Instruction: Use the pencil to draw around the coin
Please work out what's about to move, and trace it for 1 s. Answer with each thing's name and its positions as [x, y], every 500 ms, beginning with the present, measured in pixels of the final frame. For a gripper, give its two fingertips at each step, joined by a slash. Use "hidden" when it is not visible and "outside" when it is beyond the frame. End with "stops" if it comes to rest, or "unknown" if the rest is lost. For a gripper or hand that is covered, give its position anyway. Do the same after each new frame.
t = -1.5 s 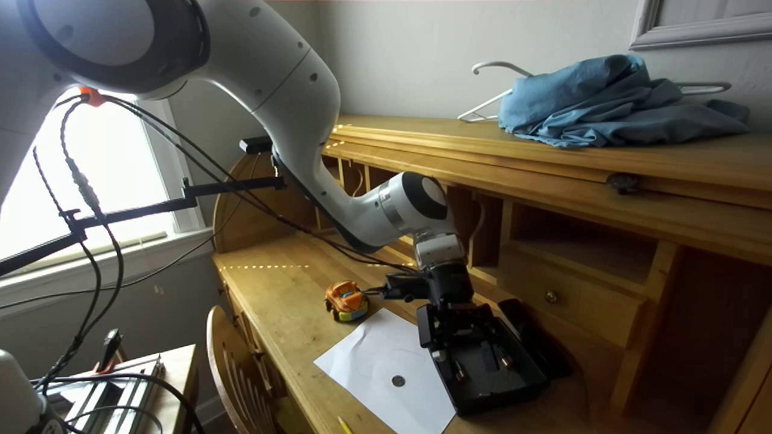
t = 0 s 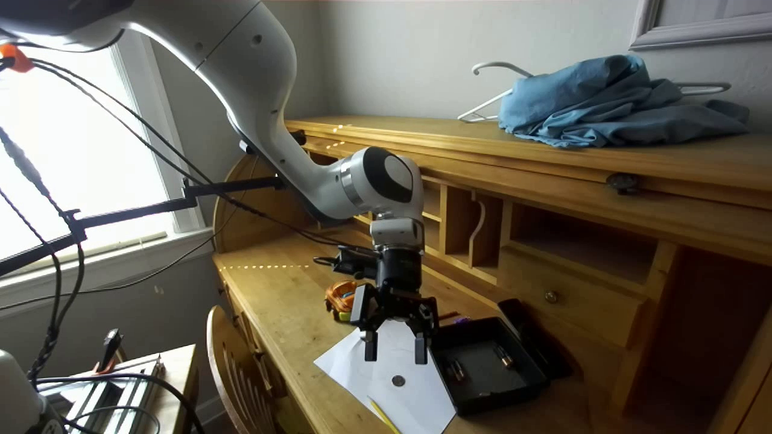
gripper: [375, 361]/[421, 363] [383, 325]/[429, 317] [376, 309]/[423, 296]

